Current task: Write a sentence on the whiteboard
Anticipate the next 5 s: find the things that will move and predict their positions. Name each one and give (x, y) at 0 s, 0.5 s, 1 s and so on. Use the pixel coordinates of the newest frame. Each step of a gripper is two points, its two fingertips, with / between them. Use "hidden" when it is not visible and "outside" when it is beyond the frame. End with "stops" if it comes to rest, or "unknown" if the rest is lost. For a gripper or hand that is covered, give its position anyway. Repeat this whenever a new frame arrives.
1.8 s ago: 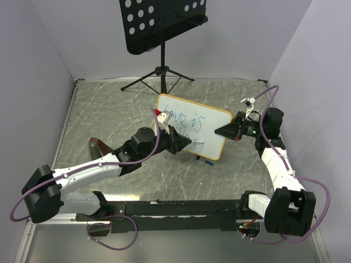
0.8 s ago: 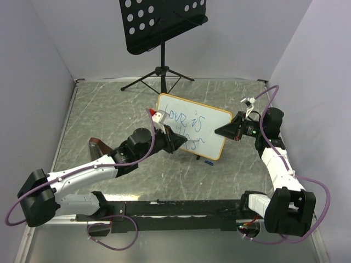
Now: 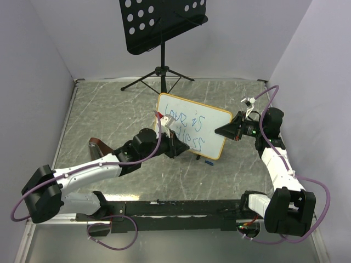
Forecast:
yellow-framed whiteboard: (191, 126) (191, 127) (192, 127) (192, 126) (194, 119) (196, 121) (198, 122) (195, 126) stops
white marker pen: (188, 147) (186, 146) (169, 136) (149, 126) (143, 130) (144, 133) stops
robot's left gripper: (187, 145)/(188, 146) (184, 144)/(185, 145) (165, 130)/(166, 130) (146, 125)/(147, 126) (140, 131)/(141, 131) (141, 133)/(142, 133) stops

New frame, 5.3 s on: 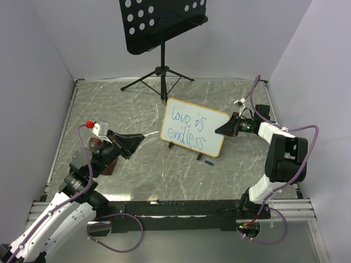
robot's left gripper: (142, 135)/(143, 135) (142, 135)/(143, 135) (142, 135)/(143, 136) (142, 135)/(143, 136) (142, 136)/(142, 137) (141, 138)/(142, 138) (142, 140)/(143, 141) stops
robot's right gripper: (215, 131)/(215, 131) (214, 136)/(216, 135) (214, 139)/(217, 136) (214, 141)/(219, 136) (219, 148)/(225, 142) (225, 153)/(233, 143) (217, 175)/(218, 162) (212, 171)/(212, 162) (208, 173)/(208, 165) (207, 173)/(208, 167) (213, 172)/(214, 165)

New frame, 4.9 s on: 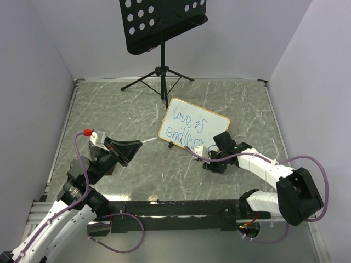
white marker pen: (144, 141) (143, 141) (143, 141) (143, 142) (145, 146) (148, 150) (161, 160) (171, 164) (175, 164) (176, 164) (178, 165)
robot's left gripper: (140, 141)/(141, 142) (140, 141)/(140, 142) (140, 141)/(140, 142) (139, 142)/(140, 142) (140, 146)/(141, 147) (144, 149)/(144, 150) (158, 160)/(159, 160) (167, 162)/(168, 162) (169, 162)/(169, 163) (170, 162)/(170, 163) (172, 162)/(172, 163)
robot's right gripper: (212, 172)/(213, 165) (211, 170)/(212, 162) (208, 168)/(209, 161) (208, 167)/(208, 165) (211, 171)/(210, 167) (208, 171)/(208, 171) (197, 168)/(197, 168) (193, 168)/(193, 168) stops

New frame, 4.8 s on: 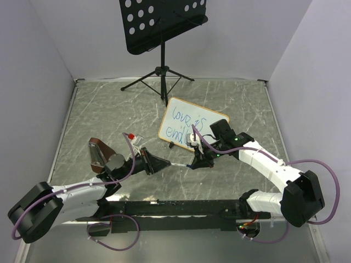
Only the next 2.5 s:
white marker pen: (177, 164) (179, 165) (193, 171) (193, 170) (192, 171) (192, 167)
blue marker cap: (191, 167) (191, 168) (202, 175) hidden hidden (205, 167)
robot's left gripper: (170, 162)/(170, 162) (176, 163)/(176, 163) (190, 169)/(191, 169) (183, 164)/(190, 167) (156, 151)/(168, 157) (134, 133)/(149, 139)
robot's right gripper: (191, 167)/(191, 167) (191, 168)/(191, 168) (201, 175)/(201, 175) (198, 171)/(198, 171) (205, 175)/(205, 170) (211, 151)/(220, 135)

